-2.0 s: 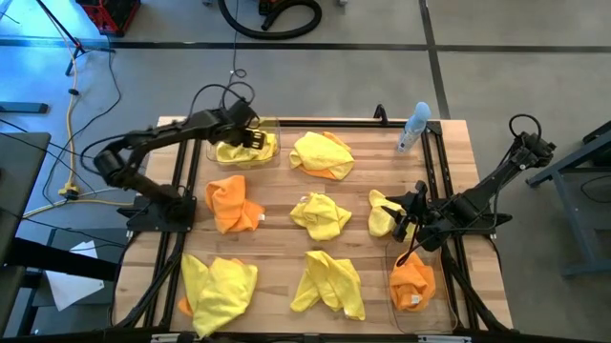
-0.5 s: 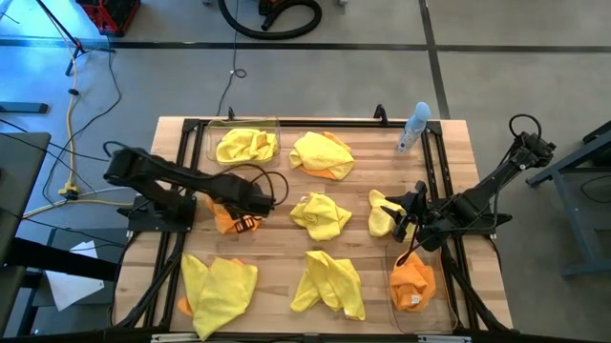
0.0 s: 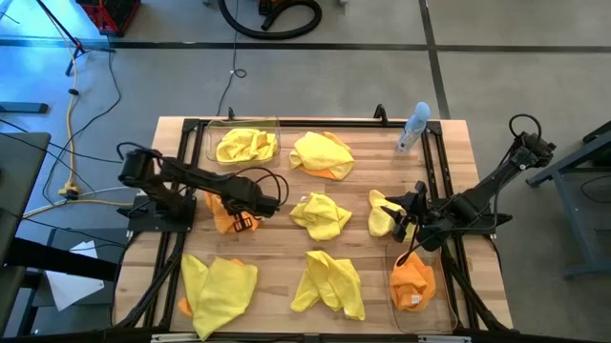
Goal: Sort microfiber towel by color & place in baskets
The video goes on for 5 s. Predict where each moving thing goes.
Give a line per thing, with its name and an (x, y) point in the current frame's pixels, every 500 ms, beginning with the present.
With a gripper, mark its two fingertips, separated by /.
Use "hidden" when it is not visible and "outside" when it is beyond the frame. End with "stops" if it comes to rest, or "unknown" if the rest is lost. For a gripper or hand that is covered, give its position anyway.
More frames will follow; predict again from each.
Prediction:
orange towel: (231, 206) (243, 204) (286, 199) (321, 192) (328, 183) (338, 193) (369, 204) (397, 216) (415, 238) (415, 251) (411, 261)
robot's left gripper: (232, 202)/(232, 202) (253, 190)/(253, 190) (297, 180)/(297, 181) (329, 164)/(329, 164) (329, 153)/(329, 153) (304, 164)/(306, 174) (277, 183)/(279, 192) (253, 191)/(256, 199) (245, 193)/(248, 200) stops
robot's right gripper: (381, 207)/(385, 199) (377, 200)/(382, 193) (348, 191)/(356, 172) (322, 187)/(330, 167) (326, 175)/(326, 174) (344, 178)/(344, 178) (374, 192)/(374, 192) (407, 214)/(407, 214) (426, 240)/(426, 240) (423, 262)/(423, 262) (413, 274)/(413, 274)

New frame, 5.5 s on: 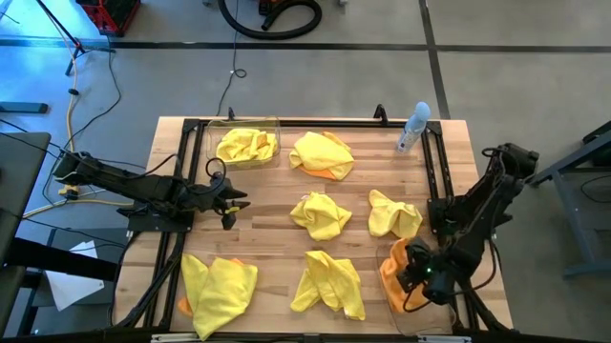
robot's right gripper: (405, 275)/(408, 273) (410, 277)/(421, 271) (402, 266)/(414, 260) (396, 269)/(408, 265) (401, 267)/(414, 266) (409, 265)/(423, 263) (407, 262)/(421, 260) (406, 255)/(418, 252) (410, 256)/(421, 250) (412, 251)/(421, 243) (415, 214)/(423, 205)

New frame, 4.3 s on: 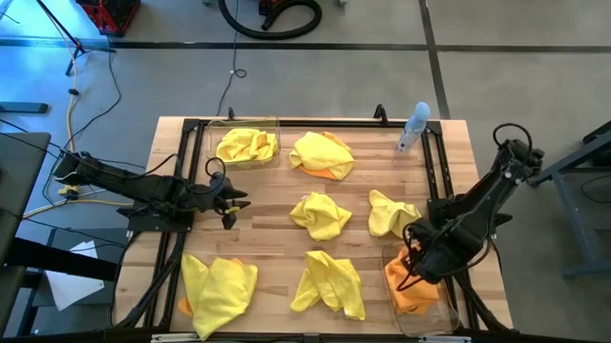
yellow towel: (321, 216) (321, 216) (321, 216) (321, 216) (321, 216) (321, 216) (318, 214) (290, 184) (252, 139) (248, 130) (251, 135)
robot's left gripper: (248, 195)/(250, 202) (252, 193)/(255, 200) (272, 194)/(274, 200) (300, 196)/(303, 202) (314, 203)/(315, 210) (308, 207)/(308, 207) (299, 196)/(299, 196) (268, 157)/(268, 157) (236, 100)/(236, 100) (234, 91)/(234, 91) (259, 119)/(259, 119)
robot's right gripper: (415, 257)/(425, 249) (411, 225)/(419, 216) (413, 204)/(421, 194) (408, 205)/(416, 195) (408, 203)/(415, 193) (392, 204)/(393, 202) (376, 215)/(376, 215) (359, 219)/(359, 219) stops

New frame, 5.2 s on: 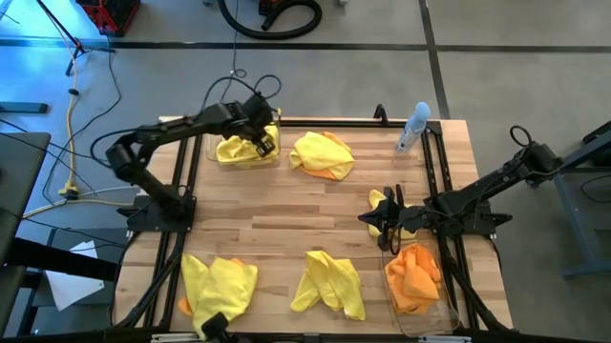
robot's left gripper: (261, 133)/(261, 133) (267, 140)/(267, 140) (269, 142)/(270, 144) (265, 133)/(269, 137) (264, 135)/(267, 139) (290, 151)/(292, 156) (291, 190)/(293, 196) (257, 235)/(260, 240) (220, 268)/(226, 272) (201, 292)/(206, 297) (203, 293)/(206, 299)

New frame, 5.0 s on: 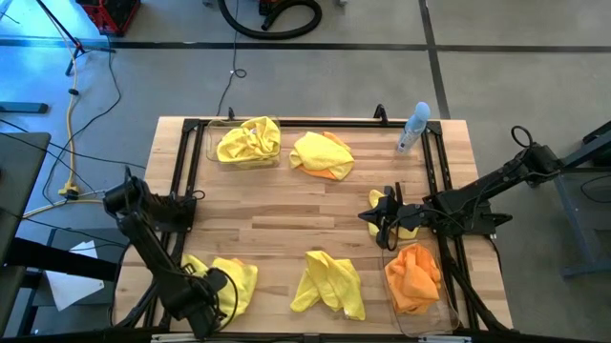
yellow towel: (218, 292) (220, 291) (221, 261) (245, 172) (232, 129) (238, 117) (229, 120) (221, 120) (220, 120) (220, 120) (234, 133)
robot's left gripper: (203, 293)/(206, 299) (205, 288)/(205, 288) (229, 237)/(229, 237) (226, 147)/(226, 147) (224, 87)/(224, 87) (214, 73)/(214, 73) (190, 73)/(190, 73) (177, 67)/(177, 67) (168, 65)/(169, 65) (202, 84)/(202, 84) (216, 112)/(216, 112)

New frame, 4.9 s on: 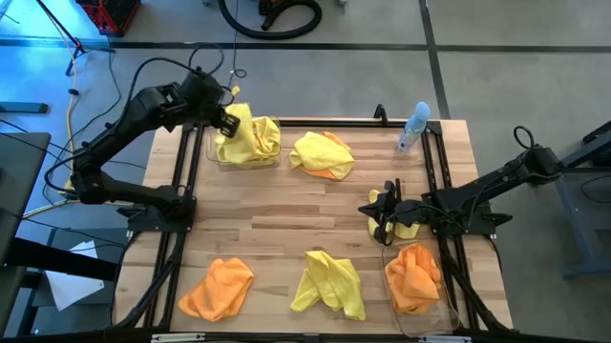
yellow towel: (233, 131) (238, 143) (238, 145) (238, 144) (235, 142) (230, 138) (227, 138) (223, 139) (219, 140) (221, 141) (224, 143)
robot's left gripper: (222, 113)/(222, 113) (223, 131)/(223, 131) (222, 139)/(222, 139) (225, 140)/(227, 142) (217, 118)/(223, 123) (182, 103)/(189, 108) (173, 99)/(180, 103) (209, 124)/(215, 129) (220, 143)/(220, 144) (226, 147)/(226, 147) (231, 149)/(231, 149)

